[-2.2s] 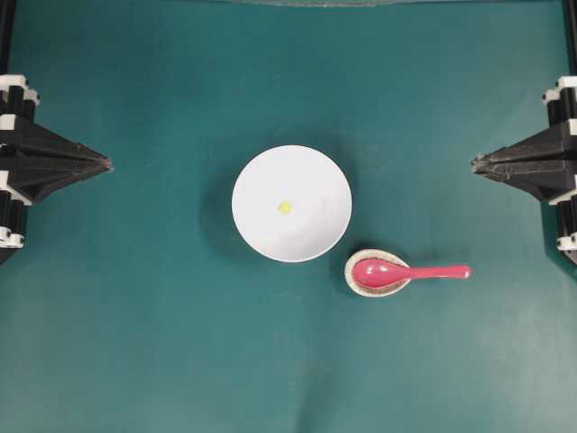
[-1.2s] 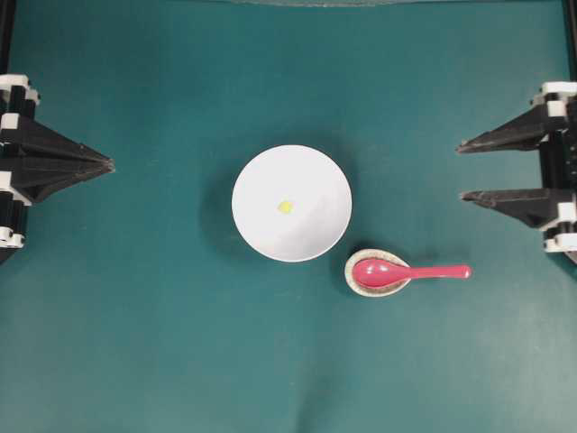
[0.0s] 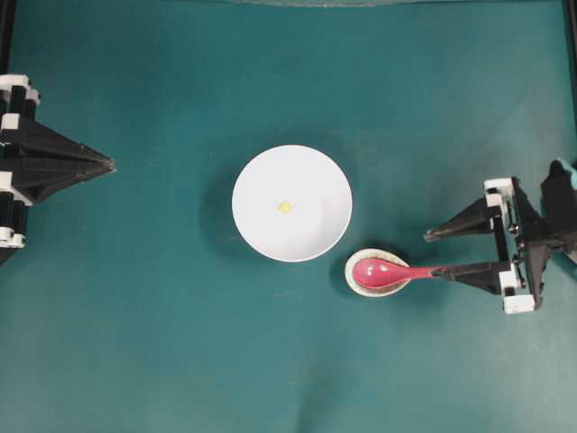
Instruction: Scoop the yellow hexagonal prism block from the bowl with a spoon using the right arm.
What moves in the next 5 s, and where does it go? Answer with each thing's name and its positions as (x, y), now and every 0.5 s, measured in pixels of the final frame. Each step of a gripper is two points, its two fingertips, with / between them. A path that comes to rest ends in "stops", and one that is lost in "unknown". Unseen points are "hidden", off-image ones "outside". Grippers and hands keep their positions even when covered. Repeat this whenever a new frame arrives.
red spoon: (406, 272) (406, 272) (406, 272) (406, 272) (406, 272) (406, 272) (405, 273) (402, 264) (394, 242) (379, 219) (361, 208)
robot's right gripper: (442, 282)/(434, 226) (439, 298)/(431, 243) (431, 294)/(427, 241) (432, 297)/(428, 246) (431, 297)/(427, 247) (430, 294)/(426, 249) (429, 288)/(426, 256) (430, 283)/(427, 250) (421, 262)/(419, 228) (400, 235)/(398, 200) (383, 218)/(381, 184)

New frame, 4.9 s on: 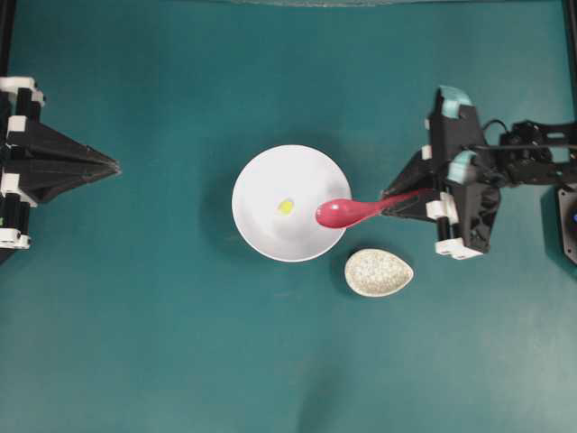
red spoon: (366, 208) (334, 208) (317, 205) (318, 208) (308, 202) (297, 192) (299, 190) (304, 189) (300, 190) (291, 192) (296, 192)
yellow hexagonal block: (285, 207) (285, 207) (285, 207) (285, 207) (276, 201) (262, 190) (257, 186) (254, 185) (257, 187) (266, 192) (265, 193)
robot's right gripper: (388, 219)/(386, 186) (361, 217)/(359, 185) (344, 212)/(344, 181) (343, 215)/(343, 186) (329, 206)/(330, 177) (315, 194)/(318, 165) (319, 200)/(323, 170) (321, 202)/(325, 171) (318, 203)/(323, 173) (312, 205)/(317, 175) (311, 205)/(315, 174)

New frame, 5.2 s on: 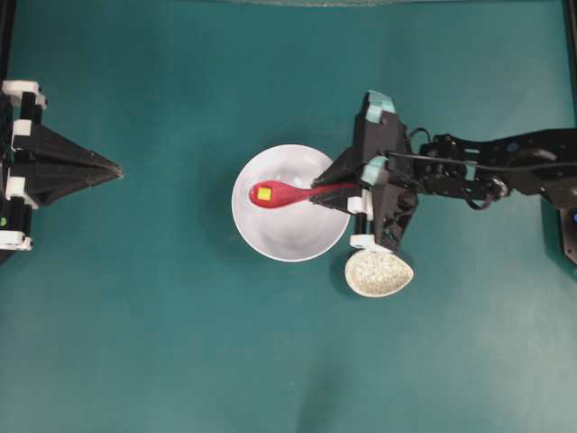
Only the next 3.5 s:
red spoon: (298, 192) (321, 180) (336, 172) (339, 170) (340, 171) (340, 174) (339, 176) (336, 177)
yellow hexagonal block: (264, 193) (284, 180) (297, 171) (300, 169) (301, 170) (301, 173) stops
robot's right gripper: (315, 206)/(319, 174) (337, 199)/(340, 164) (366, 188)/(368, 150) (366, 188)/(368, 150) (366, 188)/(368, 150) (366, 193)/(368, 155) (366, 194)/(368, 157) (361, 195)/(363, 157)

